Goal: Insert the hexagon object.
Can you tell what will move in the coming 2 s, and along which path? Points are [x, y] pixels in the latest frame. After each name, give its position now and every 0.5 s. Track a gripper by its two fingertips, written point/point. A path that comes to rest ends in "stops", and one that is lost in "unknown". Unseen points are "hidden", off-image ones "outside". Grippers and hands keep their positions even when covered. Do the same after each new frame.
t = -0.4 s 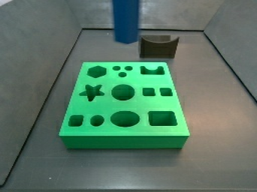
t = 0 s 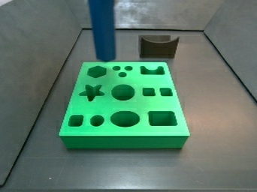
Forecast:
blue hexagonal peg: [103, 23] [92, 34] [94, 42] [94, 42] [91, 41]
robot gripper: [89, 7]/[114, 7] [76, 18]/[102, 19] [80, 28]/[106, 29] [79, 28]/[106, 29] [76, 28]/[102, 28]

